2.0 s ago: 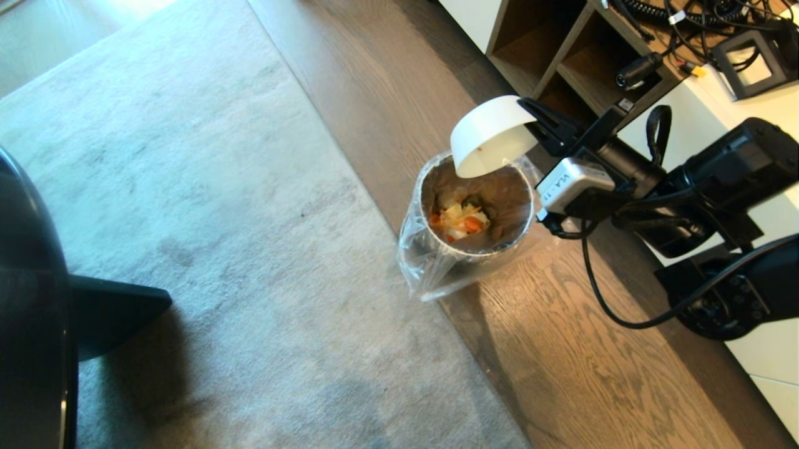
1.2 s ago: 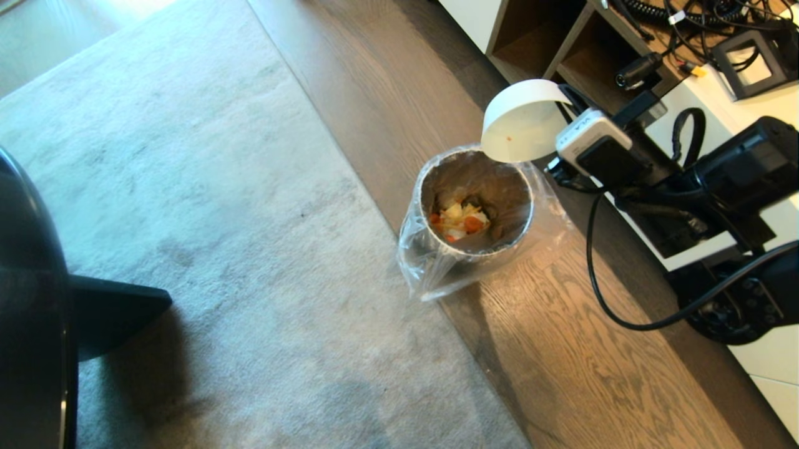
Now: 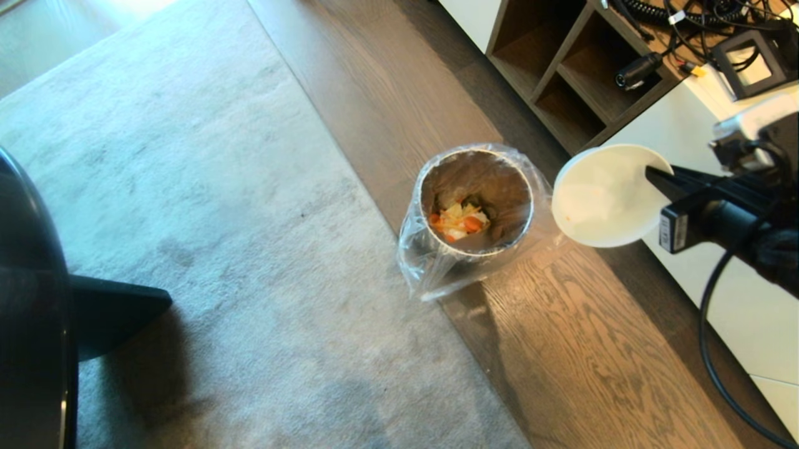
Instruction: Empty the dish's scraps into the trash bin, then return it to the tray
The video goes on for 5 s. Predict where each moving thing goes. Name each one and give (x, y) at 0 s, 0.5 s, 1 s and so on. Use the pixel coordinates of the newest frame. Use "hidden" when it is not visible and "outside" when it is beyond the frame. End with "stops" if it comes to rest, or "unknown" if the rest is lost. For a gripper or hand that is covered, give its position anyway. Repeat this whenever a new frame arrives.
white bowl: (612, 196) (717, 307) (744, 402) (746, 431) (755, 441) stops
robot's right gripper: (664, 178) (784, 294) outside outside outside outside stops

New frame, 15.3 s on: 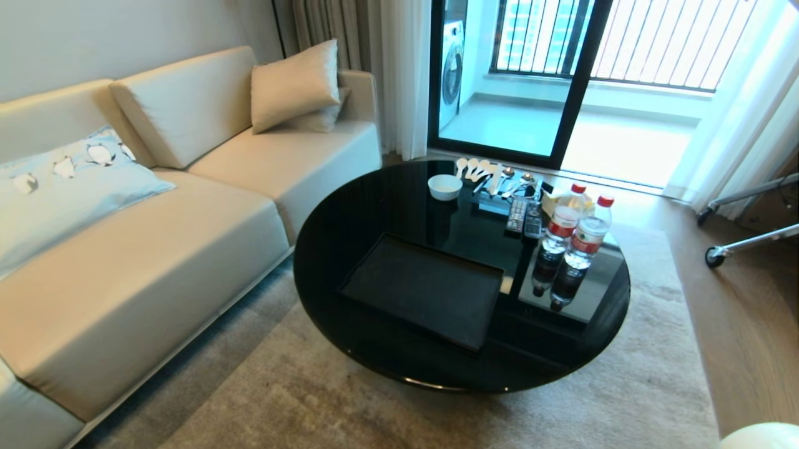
white bowl: (764, 440) (764, 440) (764, 440) (769, 437) (744, 417) (630, 355) (515, 293) (471, 295) (438, 308) (452, 307) (456, 305)
robot's right gripper: outside outside outside outside outside (758, 306) (551, 258) (472, 274) (471, 305) (482, 308) (481, 309)

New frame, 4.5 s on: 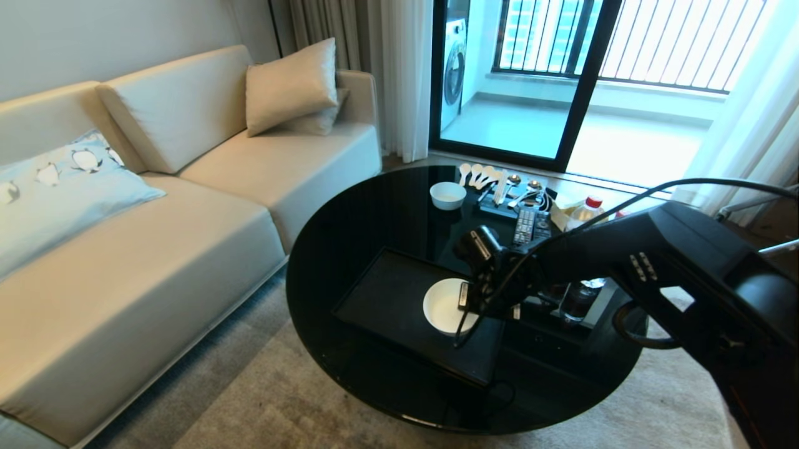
robot's right gripper: (481, 307) (481, 309) (489, 309) (494, 280) (541, 267) (609, 302) (701, 344) outside outside outside outside

